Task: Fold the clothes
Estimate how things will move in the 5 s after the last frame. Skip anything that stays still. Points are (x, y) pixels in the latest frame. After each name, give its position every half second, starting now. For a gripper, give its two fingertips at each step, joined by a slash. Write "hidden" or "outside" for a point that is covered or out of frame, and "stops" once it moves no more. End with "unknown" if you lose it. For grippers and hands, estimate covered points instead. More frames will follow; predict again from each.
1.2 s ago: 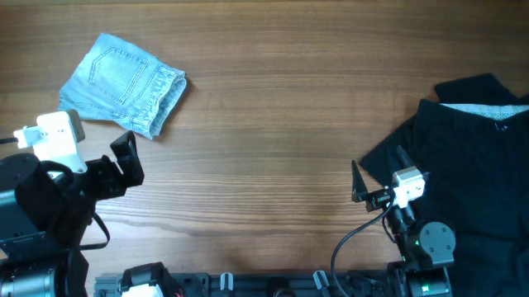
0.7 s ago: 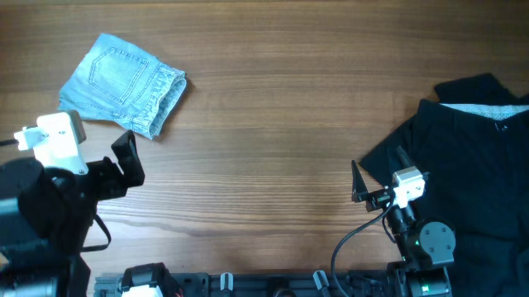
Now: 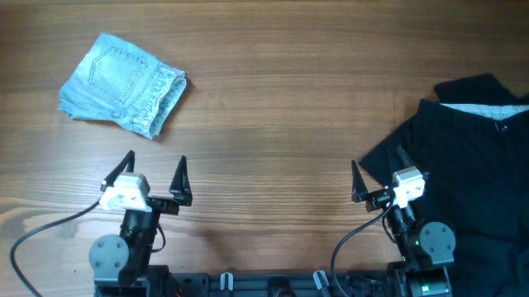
robot's left gripper: (134, 151)/(182, 156) (150, 156)/(192, 161) stops

